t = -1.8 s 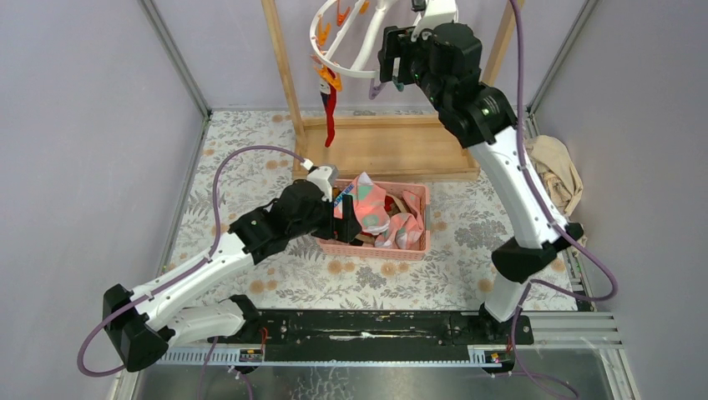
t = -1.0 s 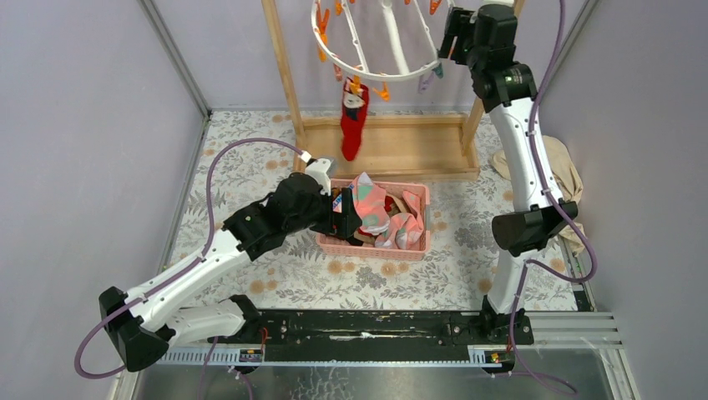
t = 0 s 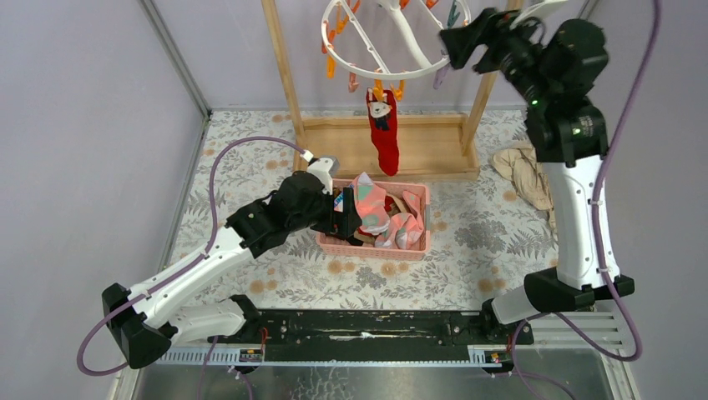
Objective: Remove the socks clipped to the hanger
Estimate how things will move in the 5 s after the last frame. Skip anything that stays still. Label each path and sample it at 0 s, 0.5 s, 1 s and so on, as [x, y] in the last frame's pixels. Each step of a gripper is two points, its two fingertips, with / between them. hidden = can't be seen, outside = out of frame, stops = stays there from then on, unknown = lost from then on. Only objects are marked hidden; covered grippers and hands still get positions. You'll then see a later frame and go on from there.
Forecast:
red Christmas sock: [384, 129] [378, 127] [373, 124] [367, 122] [378, 121] [388, 120] [399, 119] [409, 118] [420, 118] [430, 117] [440, 116]
white round clip hanger: [395, 33] [397, 32] [400, 32] [403, 31] [403, 32] [404, 33] [405, 35] [406, 36] stops
robot's left gripper: [334, 217]/[363, 224] [335, 218]/[364, 225] [331, 218]/[361, 226] [330, 220]/[359, 227] [329, 221]/[358, 228] [329, 221]/[358, 228] [330, 222]/[360, 229] [333, 219]/[363, 226] [332, 223]/[361, 229] [337, 228]/[364, 236] [359, 213]/[386, 220]
robot's right gripper: [440, 30]/[473, 26] [323, 108]/[353, 90] [306, 104]/[337, 91] [328, 84]/[360, 81] [392, 78]/[425, 81] [444, 56]/[476, 64] [482, 42]/[516, 53] [483, 72]/[515, 84] [472, 111]/[502, 125] [453, 131]/[478, 143] [443, 128]/[464, 139]

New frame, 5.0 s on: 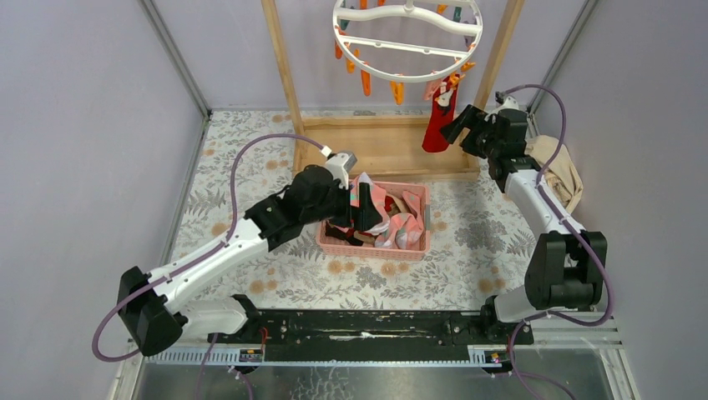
red Christmas sock: [440, 116] [437, 117] [435, 118] [432, 119] [429, 120] [426, 121] [423, 122] [420, 123] [417, 124] [414, 125] [411, 126]
robot's left gripper: [358, 214]/[385, 221] [394, 161]/[419, 168] [403, 135]/[430, 142] [386, 153]/[413, 160] [358, 177]/[384, 184] [355, 180]/[381, 187] [355, 184]/[381, 190] stops
robot's right gripper: [443, 129]/[464, 139] [414, 130]/[431, 134] [407, 137]/[427, 138] [432, 140]/[456, 145] [419, 132]/[438, 135] [428, 128]/[451, 131] [432, 132]/[451, 134] [433, 129]/[437, 129] [430, 135]/[458, 137] [422, 132]/[449, 131] [426, 126]/[453, 125]

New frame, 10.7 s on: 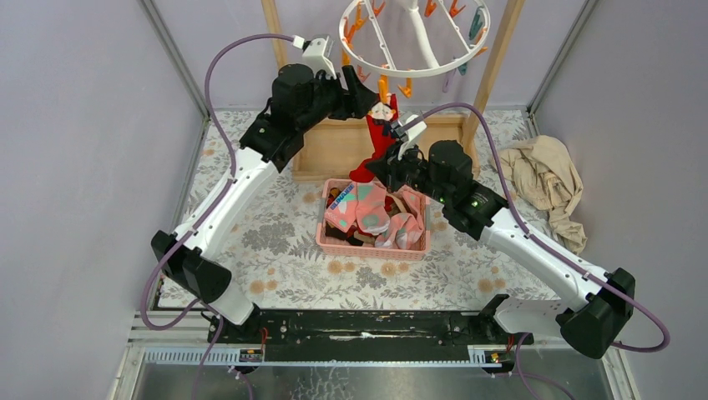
red Christmas sock: [378, 138] [381, 139] [384, 139] [387, 139] [389, 138] [391, 138] [394, 137] [396, 136] [398, 137] [403, 136] [411, 129]
robot's left gripper: [353, 94]/[376, 94] [362, 76]/[386, 77] [377, 95]/[401, 95] [386, 95]/[410, 96] [391, 92]/[408, 92] [392, 89]/[409, 89] [385, 91]/[411, 92] [393, 91]/[418, 93] [403, 84]/[418, 85] [385, 89]/[417, 92] [348, 100]/[381, 105]
robot's right gripper: [367, 164]/[367, 164] [367, 164]/[367, 164] [368, 163]/[368, 163] [368, 163]/[368, 163] [371, 161]/[371, 161] [374, 161]/[374, 161] [382, 157]/[382, 157] [381, 158]/[381, 158] [381, 158]/[381, 158] [383, 160]/[383, 160] [390, 161]/[390, 161]

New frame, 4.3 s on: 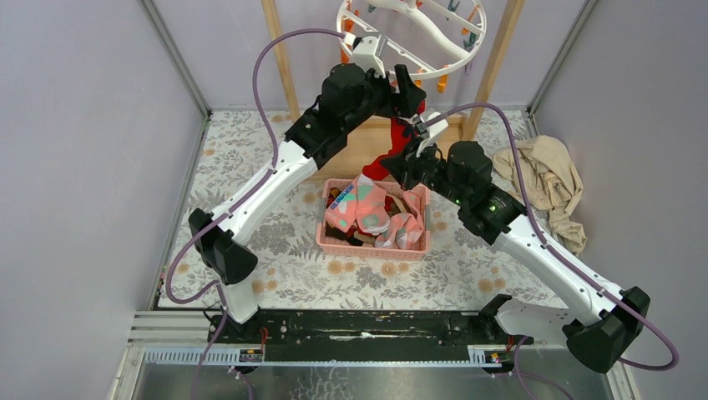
red Christmas sock: [399, 138] [408, 132] [416, 126] [413, 125] [404, 127] [402, 128] [403, 129] [397, 130] [392, 130] stops
robot's left gripper: [394, 88]/[423, 91] [368, 85]/[401, 89] [325, 124]/[357, 128] [345, 163]/[373, 169] [371, 161]/[394, 173] [386, 167]/[407, 181] [400, 170]/[404, 173] [395, 168]/[398, 170] [385, 166]/[388, 167] [389, 180]/[390, 179] [387, 173]/[387, 171]
robot's right gripper: [382, 159]/[382, 159] [385, 160]/[385, 160] [405, 152]/[405, 152] [407, 147]/[407, 147] [392, 152]/[392, 152] [388, 151]/[388, 151] [387, 153]/[388, 153] [389, 157]/[399, 154] [407, 143]/[422, 141] [399, 148]/[411, 147] [392, 151]/[402, 151]

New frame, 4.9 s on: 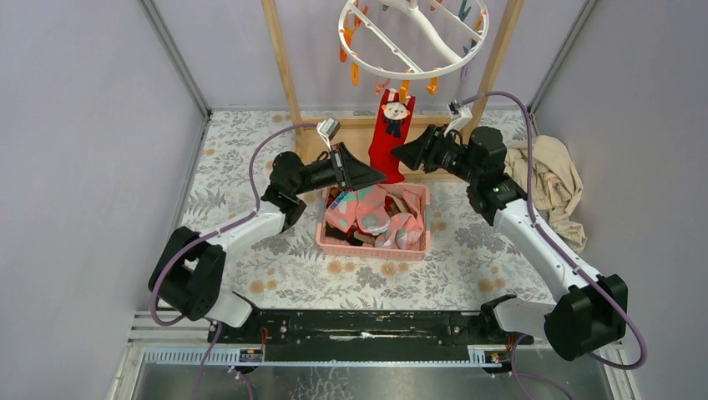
red Christmas sock: [391, 136] [387, 133] [384, 129] [377, 129] [371, 128] [366, 127] [361, 126] [357, 125] stops
robot's left gripper: [388, 176]/[388, 175] [378, 165]/[376, 163] [373, 163]/[370, 160] [371, 163]/[367, 160] [357, 147]/[359, 140] [336, 151]/[353, 144] [332, 146]/[350, 133] [336, 148]/[349, 129] [339, 151]/[353, 131] [348, 137]/[351, 132] [352, 129]/[354, 127]
robot's right gripper: [393, 149]/[403, 148] [392, 153]/[403, 152] [391, 152]/[401, 150] [382, 149]/[386, 149] [366, 137]/[366, 137] [354, 139]/[354, 139] [348, 140]/[348, 140] [347, 141]/[347, 141] [346, 140]/[346, 140] [347, 140]/[347, 140] [346, 145]/[355, 142]

